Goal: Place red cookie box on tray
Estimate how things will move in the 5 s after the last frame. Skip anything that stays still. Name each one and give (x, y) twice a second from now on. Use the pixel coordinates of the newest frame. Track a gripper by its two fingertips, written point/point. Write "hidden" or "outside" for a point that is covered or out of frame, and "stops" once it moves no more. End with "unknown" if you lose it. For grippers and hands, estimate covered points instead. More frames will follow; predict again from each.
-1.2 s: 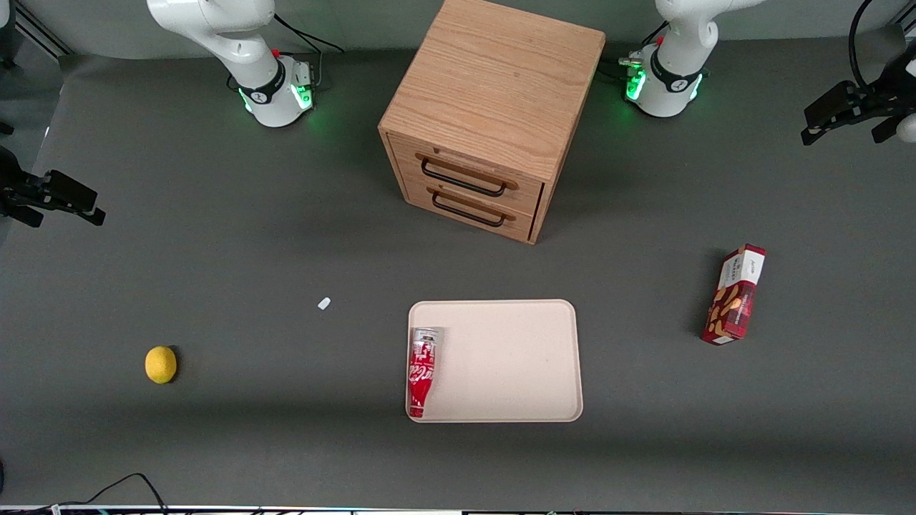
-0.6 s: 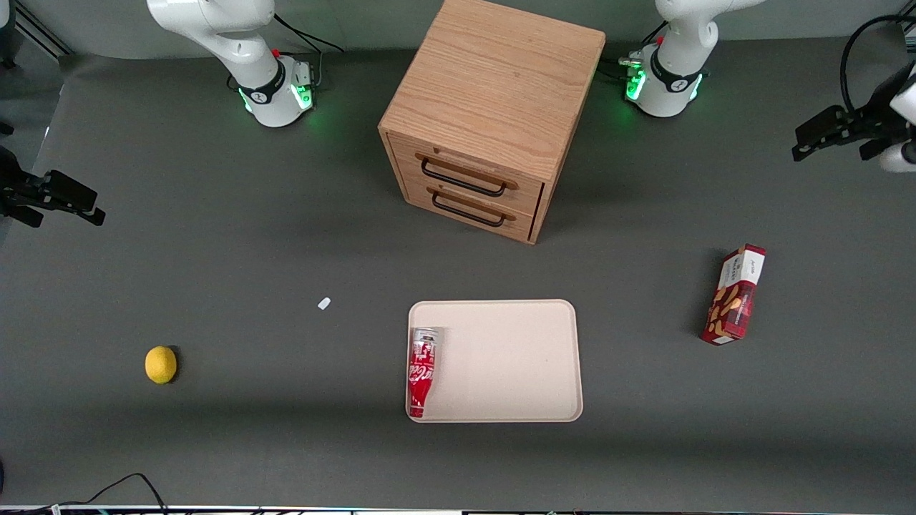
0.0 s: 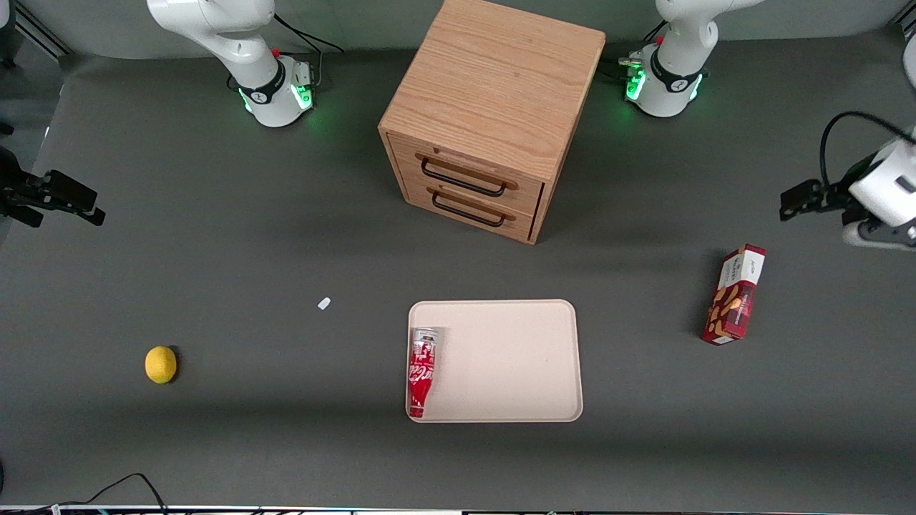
red cookie box: (734, 295) (734, 295) (734, 295) (734, 295) (731, 296) (751, 296) (731, 298) (670, 302) (594, 337) (572, 347) (569, 348)
gripper: (783, 217)/(841, 222) (756, 275)/(805, 287) (723, 288)/(766, 300) (720, 290)/(752, 300) (723, 296)/(732, 298) (745, 300)/(753, 302) (752, 296)/(760, 298) (656, 308)/(664, 308) (583, 346)/(591, 346) (564, 351)/(571, 350) (564, 350)/(572, 350)

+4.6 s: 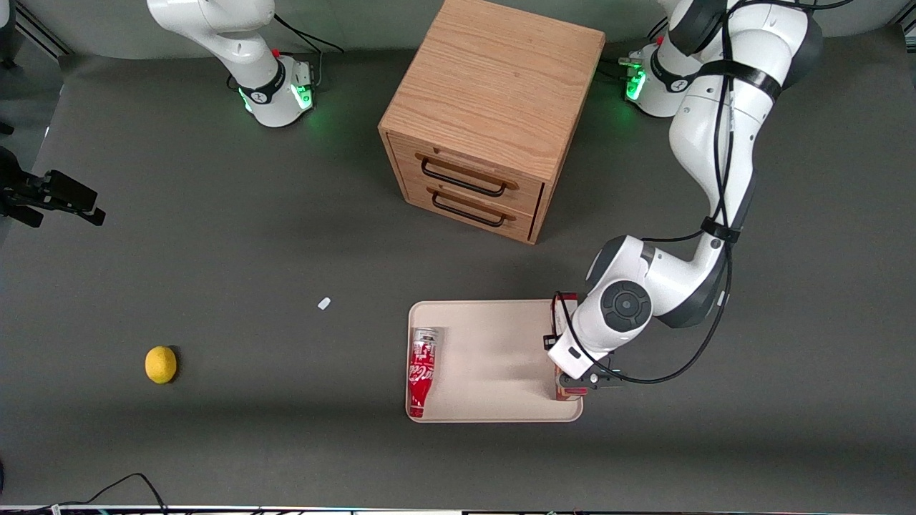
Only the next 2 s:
gripper: (564, 350)/(571, 350) (562, 351)/(576, 350) (545, 358)/(586, 357) (581, 367)/(626, 363) (678, 313)/(729, 308)

